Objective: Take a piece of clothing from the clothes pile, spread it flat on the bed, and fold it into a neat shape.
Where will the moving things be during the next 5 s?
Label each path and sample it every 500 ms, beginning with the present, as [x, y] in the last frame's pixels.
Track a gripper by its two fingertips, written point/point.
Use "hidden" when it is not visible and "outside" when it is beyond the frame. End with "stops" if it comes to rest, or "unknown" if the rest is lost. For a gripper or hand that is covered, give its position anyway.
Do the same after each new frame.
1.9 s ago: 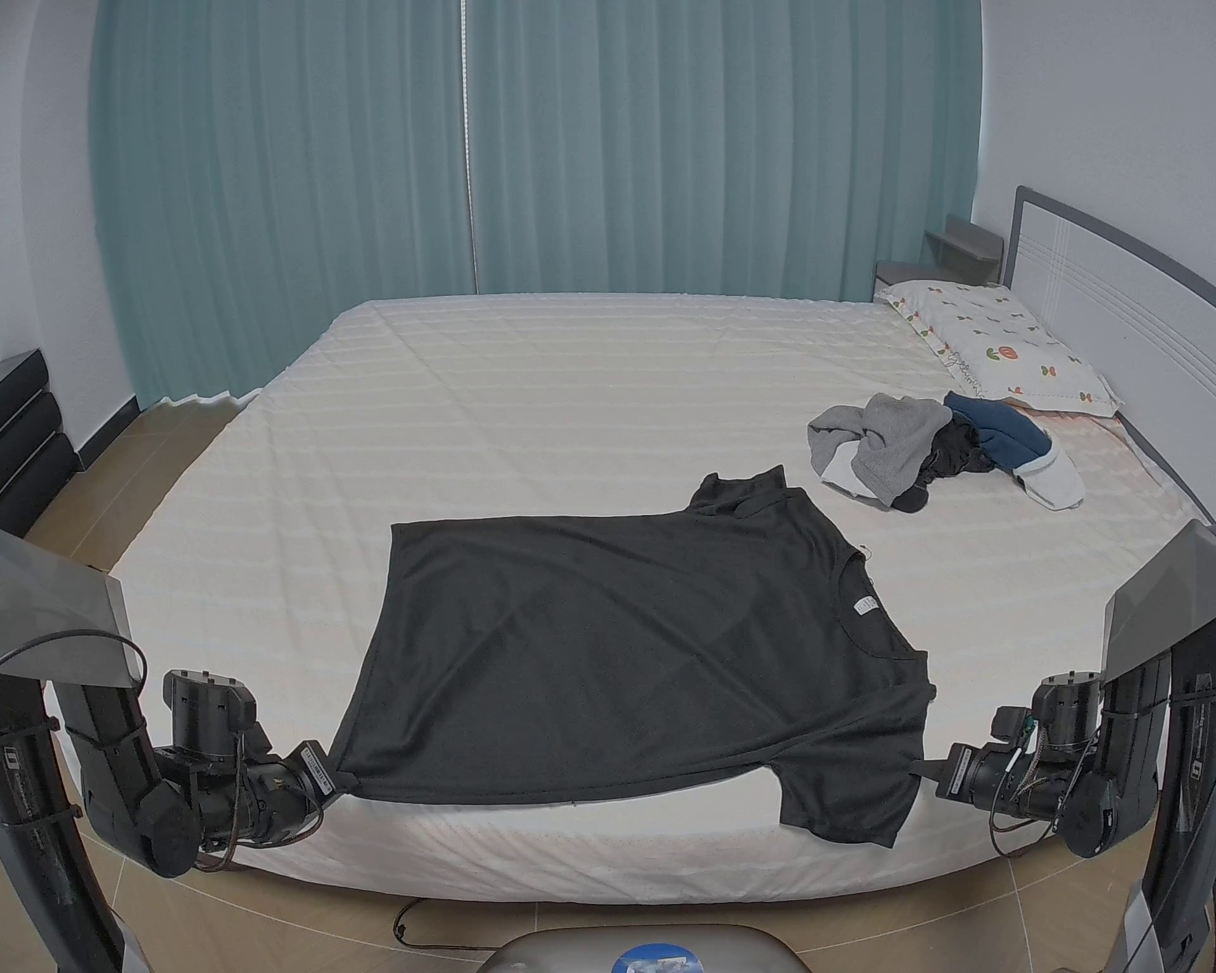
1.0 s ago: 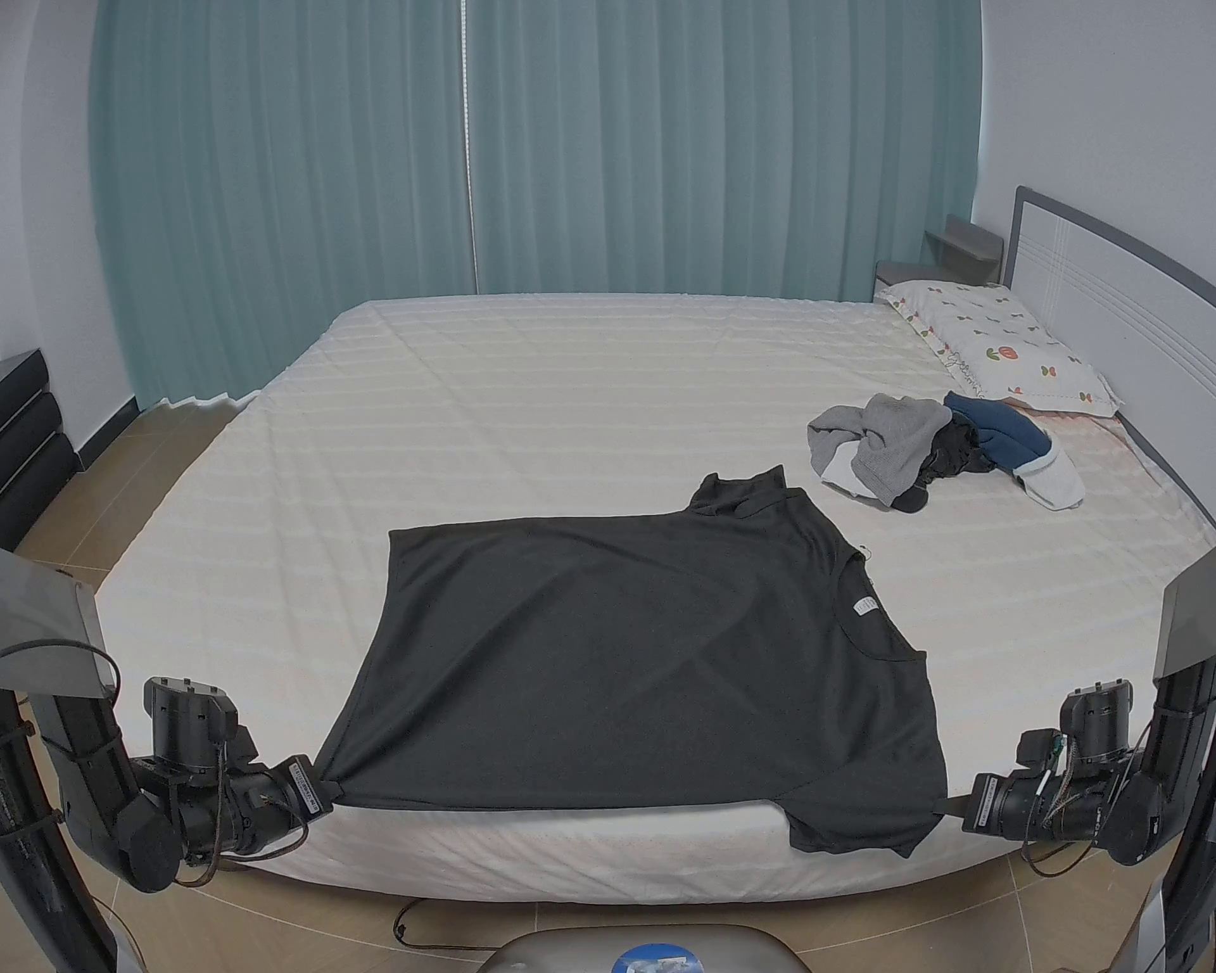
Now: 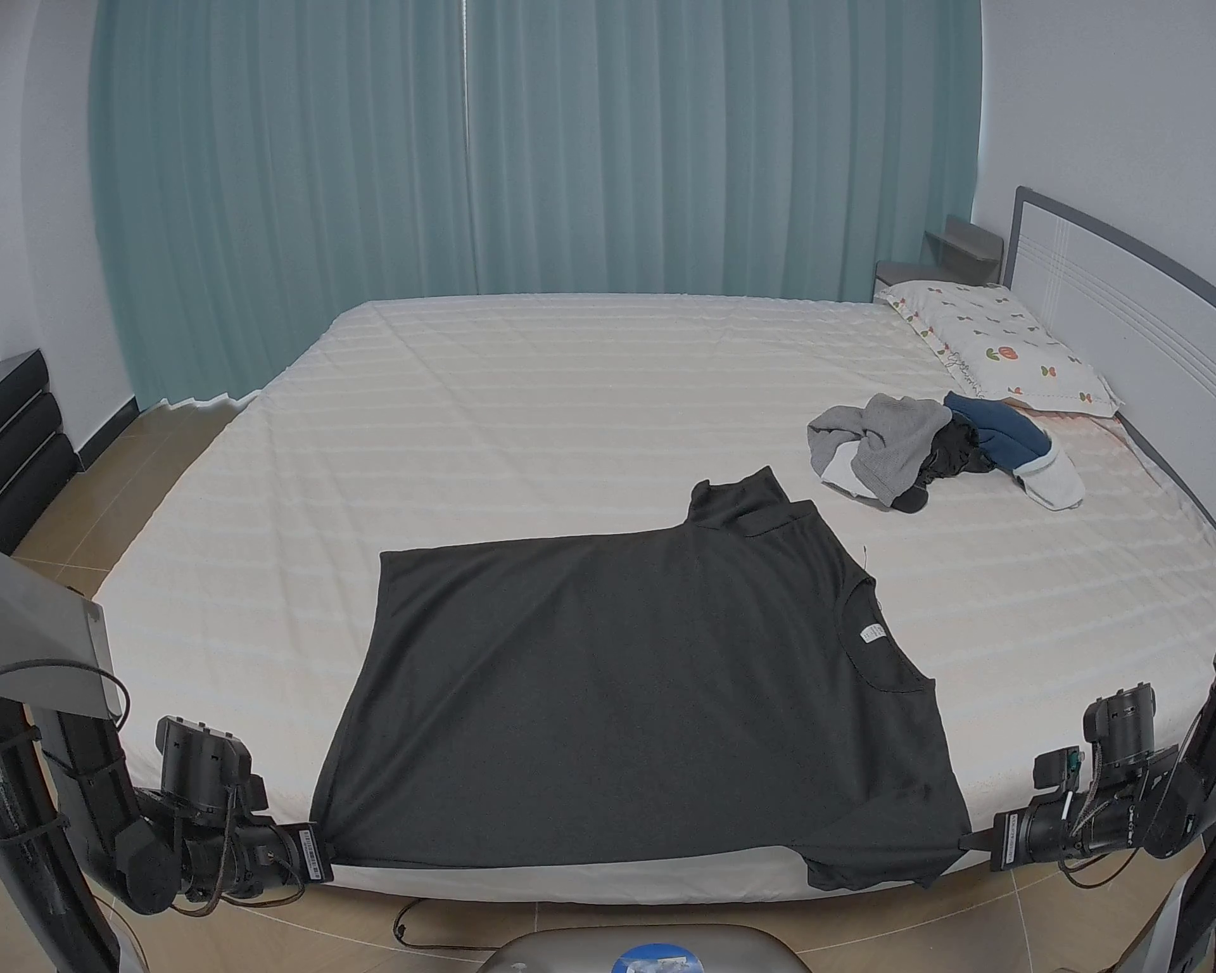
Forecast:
black T-shirt: [648, 697] [648, 718] [648, 741] [648, 739] [648, 692] stops
robot's left gripper: [324, 855]/[329, 855] [320, 883]/[325, 884] [312, 907]/[318, 908] [310, 883]/[315, 884] [307, 773]/[312, 772] [306, 754]/[310, 753] [321, 728]/[326, 726] [334, 719]/[339, 717] [345, 719]/[350, 717] [348, 721]/[355, 717] [314, 728]/[379, 690]
robot's right gripper: [966, 833]/[970, 832] [975, 852]/[978, 851] [988, 871]/[991, 869] [992, 854]/[996, 853] [993, 768]/[996, 767] [994, 726]/[998, 726] [971, 700]/[975, 700] [948, 687]/[951, 687] [929, 683]/[932, 684] [925, 680]/[931, 682] [893, 660]/[952, 688]

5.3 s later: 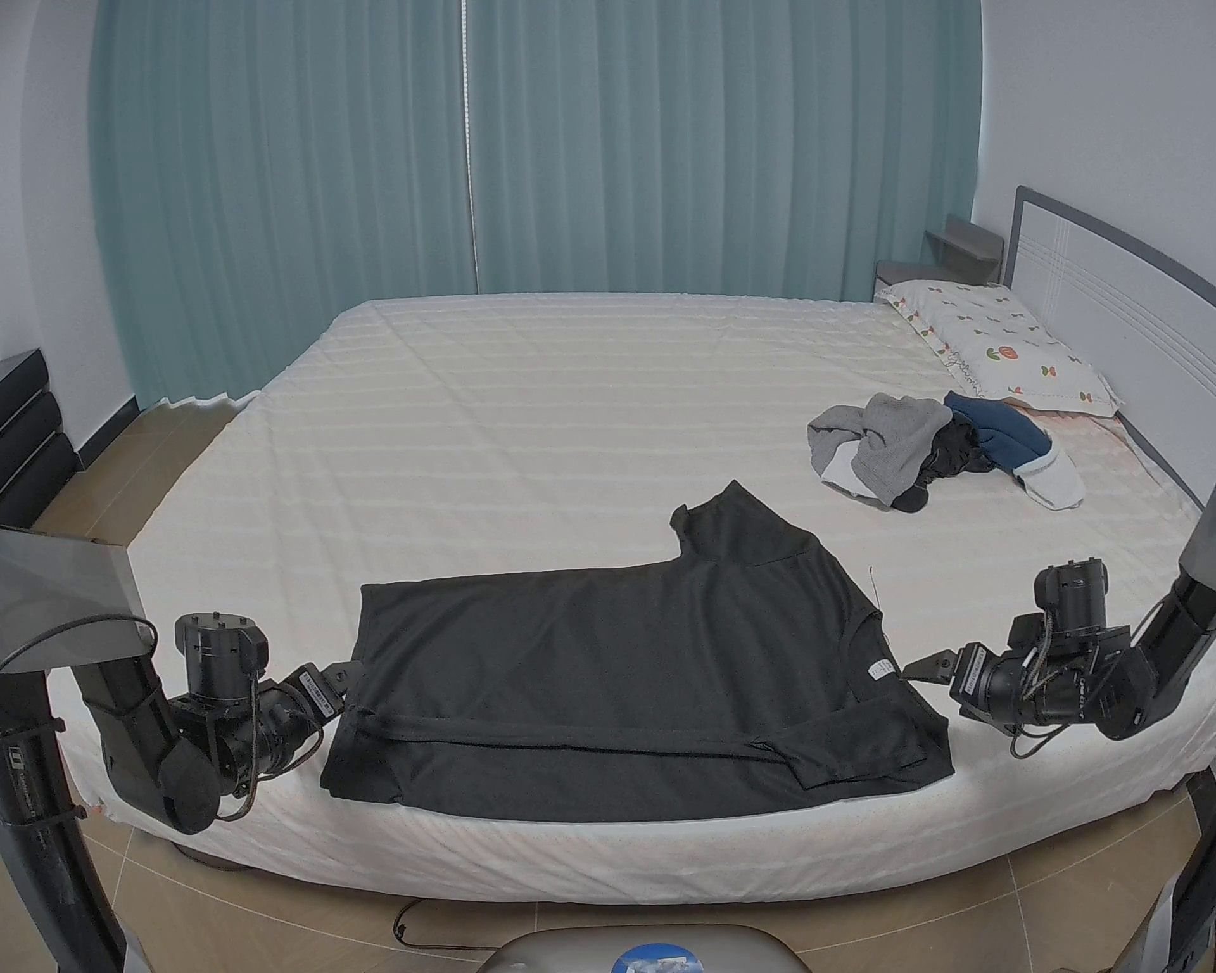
black T-shirt: [648, 684] [632, 686] [625, 696] [624, 714] [623, 727] stops
robot's left gripper: [299, 716]/[359, 669] [301, 712]/[356, 659] [297, 707]/[351, 653] [292, 708]/[345, 654] [295, 739]/[356, 687] [338, 784]/[409, 741] [358, 808]/[431, 769] [347, 764]/[408, 712] [345, 728]/[394, 668] [319, 749]/[376, 694] [304, 741]/[360, 690]
robot's right gripper: [909, 668]/[964, 706] [915, 676]/[959, 724] [909, 692]/[955, 737] [907, 697]/[953, 742] [907, 702]/[953, 746] [907, 705]/[953, 749] [905, 704]/[952, 747] [900, 708]/[947, 748] stops

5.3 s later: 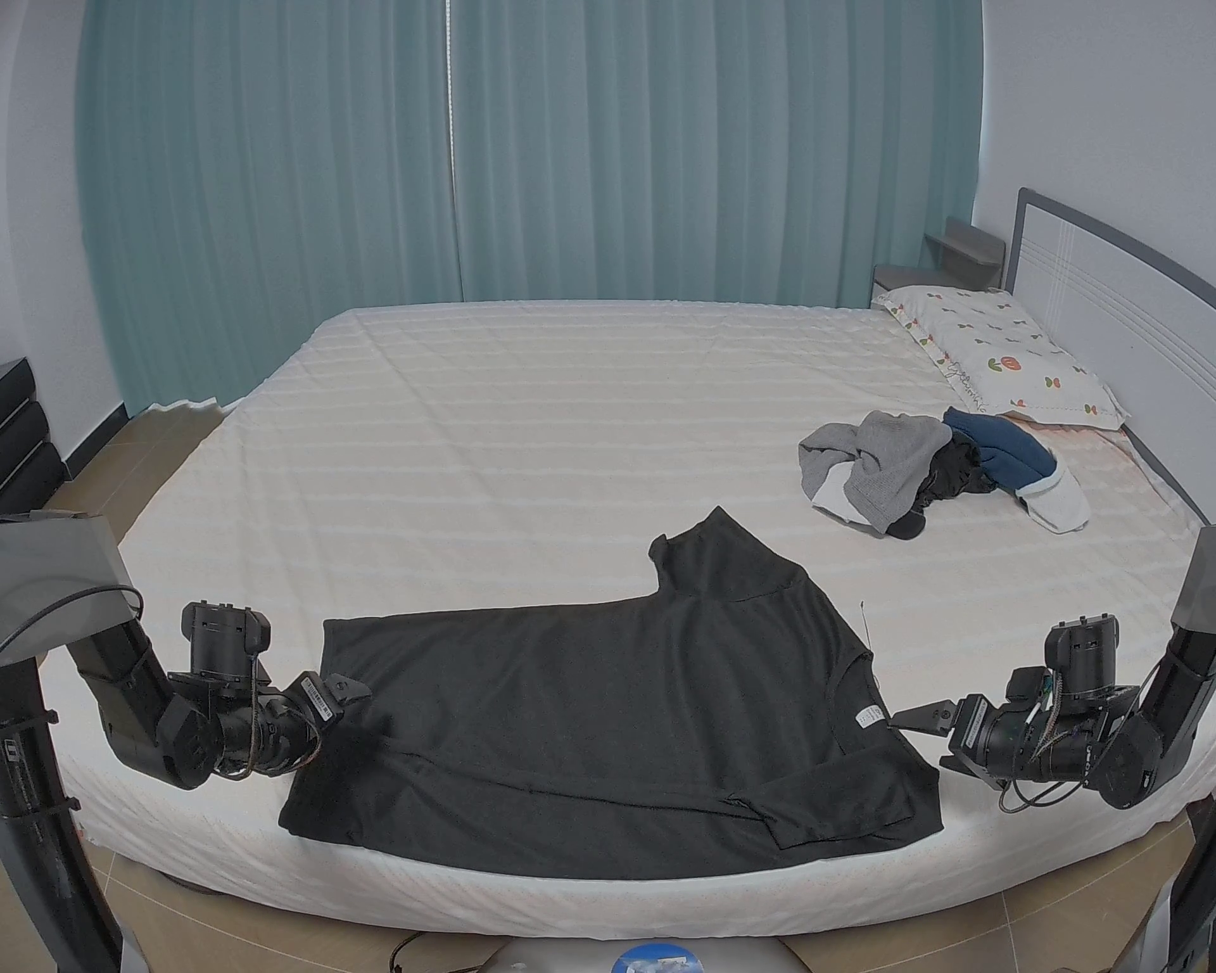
robot's left gripper: [313, 744]/[366, 696] [338, 729]/[341, 727] [318, 727]/[321, 725] [297, 731]/[301, 729] [292, 727]/[296, 724] [292, 725]/[296, 722] [292, 724]/[295, 722] [281, 740]/[285, 738] [257, 751]/[262, 750] [243, 785]/[247, 784] [239, 805]/[244, 805]
robot's right gripper: [896, 712]/[943, 752] [896, 707]/[943, 747] [897, 707]/[944, 747] [887, 693]/[940, 727] [842, 707]/[902, 724] [859, 738]/[872, 741] [880, 733]/[883, 734] [909, 716]/[912, 717] [958, 736]/[961, 736] [969, 766]/[972, 766] [968, 789]/[971, 789]

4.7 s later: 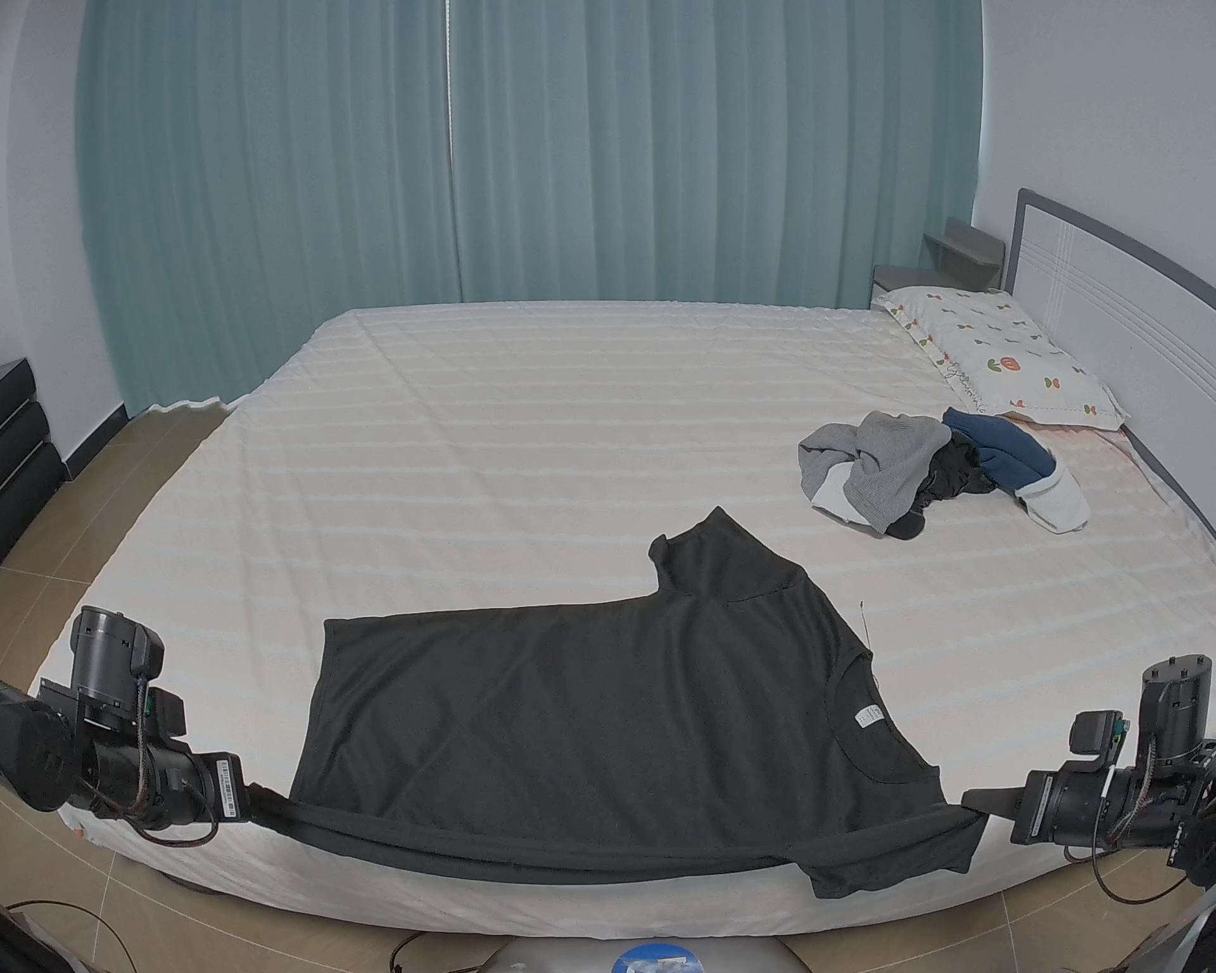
robot's left gripper: [239, 801]/[244, 801] [245, 800]/[250, 799] [270, 760]/[274, 758] [285, 768]/[288, 767] [281, 754]/[285, 752] [289, 744]/[293, 742] [299, 755]/[302, 753] [305, 756]/[308, 754] [280, 775]/[337, 737] [266, 750]/[327, 703] [266, 746]/[327, 698]
robot's right gripper: [969, 789]/[973, 789] [960, 779]/[963, 779] [934, 732]/[937, 733] [916, 715]/[920, 716] [904, 704]/[907, 706] [900, 709]/[903, 710] [893, 703]/[896, 704] [887, 707]/[889, 708] [861, 700]/[912, 722] [884, 681]/[930, 715] [887, 682]/[932, 716]

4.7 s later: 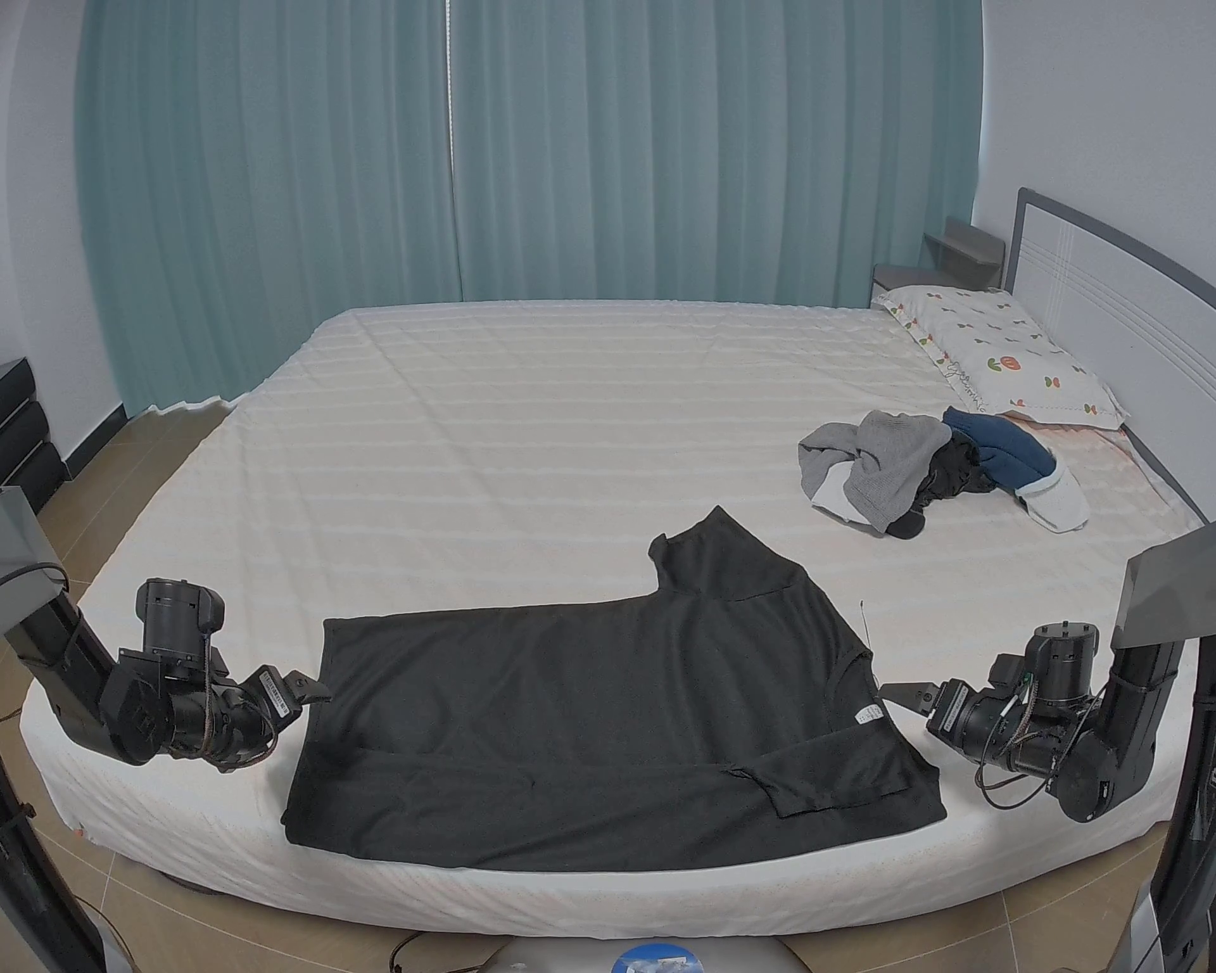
robot's left gripper: [266, 745]/[326, 697] [266, 747]/[327, 700] [269, 726]/[328, 675] [303, 631]/[358, 578] [343, 616]/[388, 566] [341, 633]/[387, 585] [353, 623]/[356, 621] [347, 617]/[350, 614] [352, 626]/[355, 623] stops
robot's right gripper: [886, 682]/[932, 716] [886, 682]/[932, 716] [887, 682]/[932, 716] [886, 685]/[932, 718] [882, 689]/[928, 722] [878, 693]/[924, 725] [875, 678]/[922, 709] [844, 611]/[894, 638] [816, 559]/[873, 581] [792, 538]/[845, 567] [808, 556]/[824, 564]

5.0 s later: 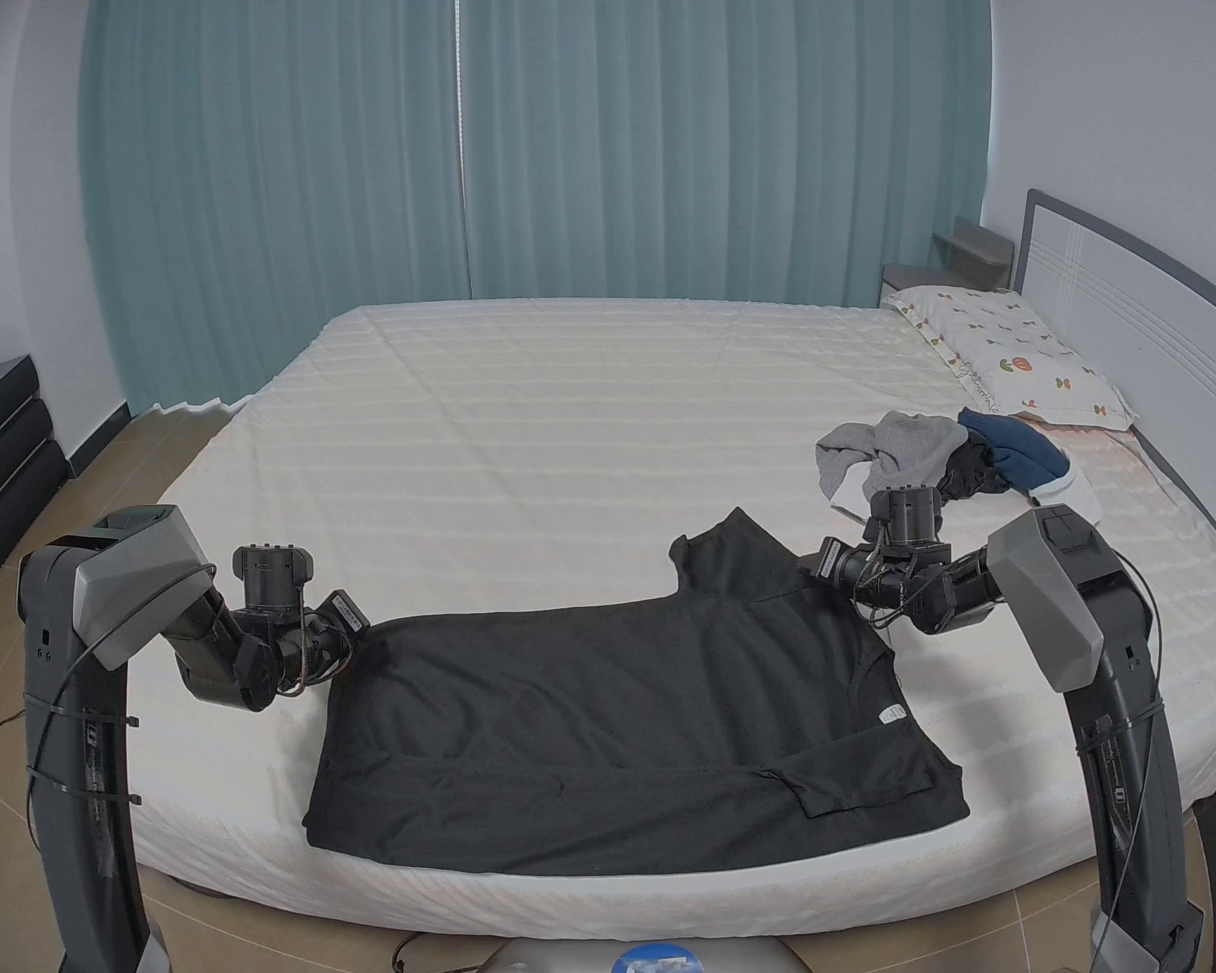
black T-shirt: [644, 724] [642, 721] [639, 718] [636, 715] [635, 711] [635, 727] [637, 743] [641, 759] [644, 769] stops
robot's left gripper: [354, 630]/[357, 627] [353, 628]/[356, 625] [339, 612]/[342, 609] [329, 602]/[332, 599] [325, 595]/[328, 592] [323, 612]/[327, 609] [314, 652]/[318, 651] [302, 706]/[307, 705] [300, 759]/[307, 758] [268, 760]/[341, 751] [302, 714]/[365, 679]
robot's right gripper: [808, 556]/[824, 564] [828, 558]/[831, 560] [834, 538]/[837, 539] [853, 517]/[856, 519] [868, 522]/[871, 524] [878, 547]/[880, 549] [882, 623]/[885, 625] [903, 665]/[906, 666] [910, 694]/[914, 695] [884, 657]/[934, 686] [893, 622]/[928, 674]

